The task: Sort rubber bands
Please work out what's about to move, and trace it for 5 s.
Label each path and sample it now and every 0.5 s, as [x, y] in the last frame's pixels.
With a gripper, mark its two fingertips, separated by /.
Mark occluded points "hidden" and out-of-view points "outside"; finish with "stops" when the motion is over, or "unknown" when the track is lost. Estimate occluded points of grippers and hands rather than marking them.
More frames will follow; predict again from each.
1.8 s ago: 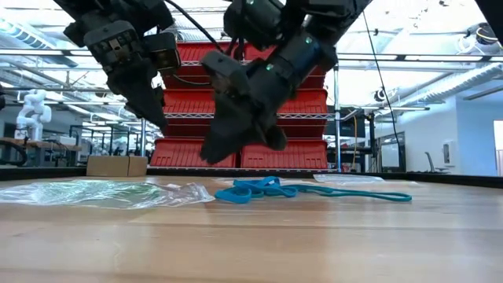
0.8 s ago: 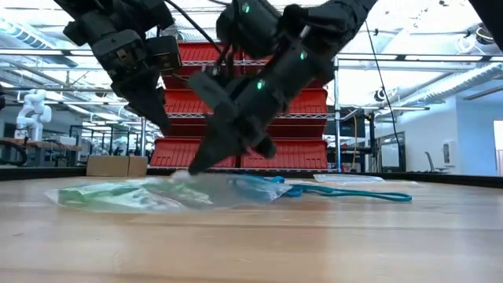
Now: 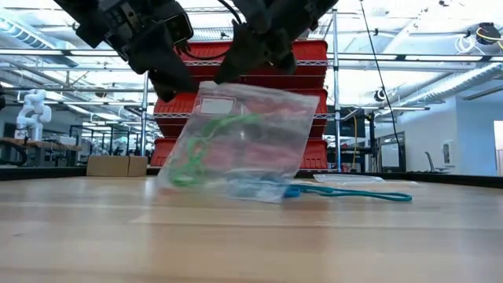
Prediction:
clear zipper bag with green rubber bands: [238, 142] [236, 142] [219, 184] [211, 187] [215, 184] [225, 153] [236, 103] [237, 94] [237, 94] [236, 94] [233, 97]
robot's left gripper: [197, 91]/[191, 78] [201, 94]/[196, 81] [206, 108]/[202, 98] [192, 99]/[192, 99] [177, 98]/[177, 98] [196, 56]/[196, 56] [195, 56]/[193, 51] [195, 41]/[190, 25] [206, 46]/[203, 31] [210, 46]/[209, 45] [207, 48]/[207, 48]
robot's right gripper: [217, 80]/[217, 80] [218, 80]/[218, 80] [221, 73]/[221, 73] [217, 128]/[220, 130] [205, 183]/[212, 185] [213, 160]/[213, 160] [237, 58]/[237, 58] [238, 49]/[238, 49] [236, 46]/[236, 46] [238, 48]/[238, 48] [220, 31]/[227, 42]

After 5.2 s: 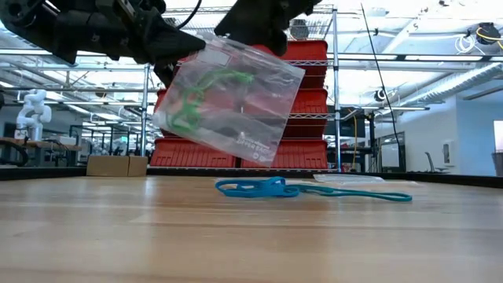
clear zipper bag with green rubber bands: [229, 99] [237, 101] [226, 105] [215, 108] [208, 101] [203, 96] [207, 98] [211, 103] [197, 131] [167, 155] [156, 160]
robot's left gripper: [206, 47]/[206, 47] [207, 48]/[207, 48] [208, 50]/[208, 50] [208, 48]/[208, 48] [206, 38]/[206, 38] [206, 38]/[206, 38] [206, 43]/[206, 43] [206, 46]/[206, 46] [198, 91]/[198, 91] [157, 137]/[157, 137] [148, 128]/[151, 130]
robot's right gripper: [215, 31]/[222, 44] [206, 36]/[210, 44] [209, 42]/[210, 43] [216, 52]/[216, 52] [231, 70]/[231, 70] [249, 86]/[249, 86] [265, 98]/[265, 98] [274, 104]/[275, 105] [281, 105]/[282, 109] [295, 113]/[297, 117] [281, 136]/[281, 133]

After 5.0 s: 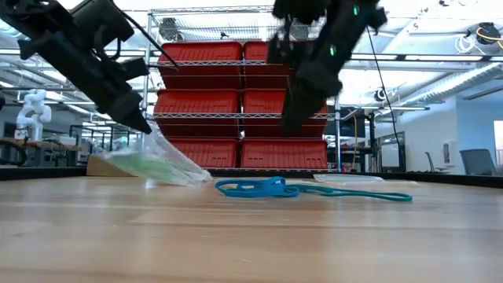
clear zipper bag with green rubber bands: [156, 160] [159, 178] stops
empty clear zipper bag: [264, 182] [264, 182] [264, 182] [266, 164] [260, 133] [255, 114] [250, 112] [248, 111] [251, 114] [253, 116] [253, 117]
robot's left gripper: [148, 128]/[151, 130] [170, 118]/[171, 116] [187, 116]/[187, 115] [202, 87]/[202, 86] [209, 64]/[205, 57] [217, 66]/[214, 58] [219, 68]/[218, 65] [222, 55]/[221, 51] [222, 57]/[220, 51] [218, 68]/[215, 63] [222, 65]/[220, 60]
robot's right gripper: [281, 136]/[281, 133] [278, 162]/[277, 156] [267, 183]/[266, 177] [257, 147]/[257, 147] [255, 66]/[255, 66] [251, 63]/[251, 63] [249, 61]/[249, 61] [247, 59]/[247, 59] [248, 60]/[248, 60] [257, 67]/[257, 67] [259, 70]/[259, 70]

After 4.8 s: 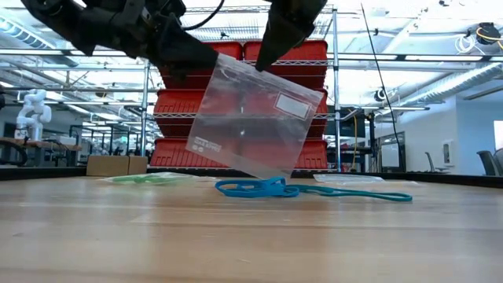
empty clear zipper bag: [254, 118] [251, 117] [248, 116] [248, 117] [248, 121] [245, 121] [242, 120] [240, 119] [244, 118] stops
robot's left gripper: [221, 63]/[219, 57] [222, 68]/[221, 64] [229, 65]/[229, 65] [226, 73]/[226, 73] [225, 77]/[225, 77] [226, 76]/[226, 76] [226, 74]/[226, 74] [225, 66]/[225, 66] stops
robot's right gripper: [258, 69]/[258, 69] [259, 69]/[259, 69] [260, 70]/[260, 70] [258, 69]/[259, 69] [235, 62]/[239, 68] [230, 70]/[231, 71] [240, 78]/[240, 78] [269, 94]/[269, 94] [293, 102]/[293, 102] [316, 106]/[316, 106] [330, 85]/[328, 89]

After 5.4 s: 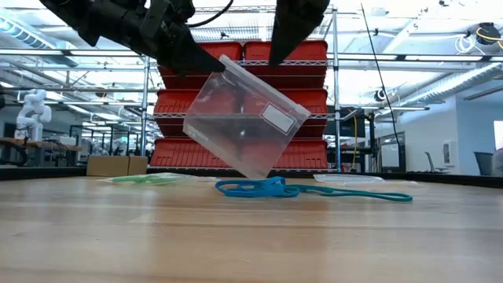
empty clear zipper bag: [245, 119] [242, 120] [238, 121] [232, 122] [226, 121] [226, 116] [218, 116] [217, 113] [229, 117] [235, 121] [236, 124]
robot's right gripper: [271, 66]/[271, 66] [253, 79]/[253, 79] [240, 92]/[240, 92] [229, 107]/[229, 107] [213, 88]/[222, 94] [214, 87]/[215, 87] [214, 98]/[217, 100] [208, 92]/[222, 100] [237, 64]/[246, 75] [320, 63]/[324, 76] [328, 182]/[329, 177]

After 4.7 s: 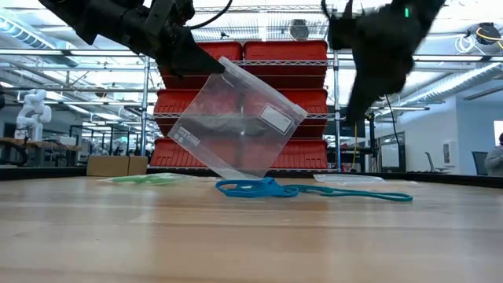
teal rubber band: [347, 193] [347, 193] [347, 178] [351, 186] [354, 188] [356, 191] [344, 167] [309, 103] [286, 64] [269, 36] [264, 33]
robot's right gripper: [345, 119]/[348, 125] [329, 206]/[329, 198] [319, 156]/[319, 156] [328, 148]/[327, 148] [358, 177]/[361, 176] [361, 199]/[361, 198] [358, 156]/[358, 156] [317, 55]/[317, 55] [285, 3]/[285, 3] outside outside

